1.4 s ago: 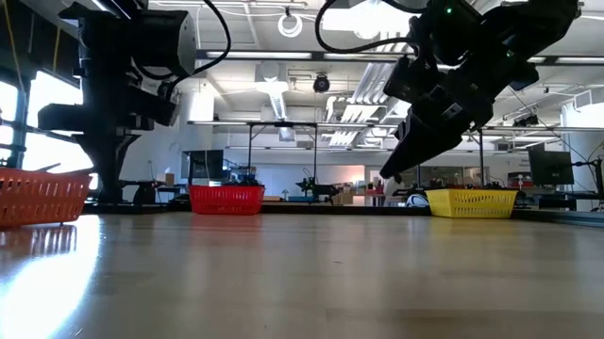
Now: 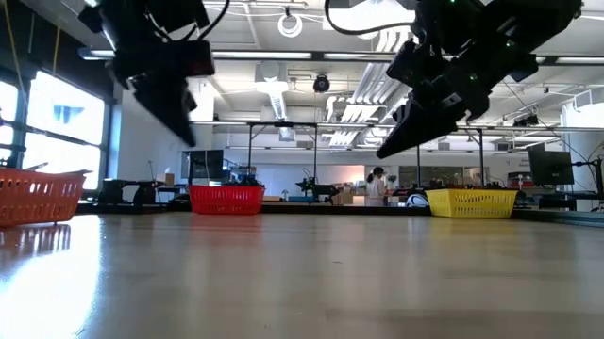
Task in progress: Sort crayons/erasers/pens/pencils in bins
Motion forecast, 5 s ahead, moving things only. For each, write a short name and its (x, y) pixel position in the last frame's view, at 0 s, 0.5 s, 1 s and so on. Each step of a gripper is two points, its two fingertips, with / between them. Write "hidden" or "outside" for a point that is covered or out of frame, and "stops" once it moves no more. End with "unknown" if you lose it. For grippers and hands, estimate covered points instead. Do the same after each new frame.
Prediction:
robot's left gripper: (190, 148)/(190, 148) (242, 102)/(242, 102) (233, 91)/(233, 91) (210, 71)/(210, 71) (192, 67)/(192, 67) (186, 71)/(186, 71) (170, 67)/(170, 67) (163, 69)/(163, 69) (165, 83)/(165, 83) (165, 92)/(165, 92) (165, 92)/(165, 92)
robot's right gripper: (379, 158)/(379, 158) (349, 126)/(349, 126) (403, 120)/(403, 120) (435, 118)/(435, 118) (457, 110)/(457, 110) (463, 105)/(463, 105) (464, 107)/(464, 107) stops

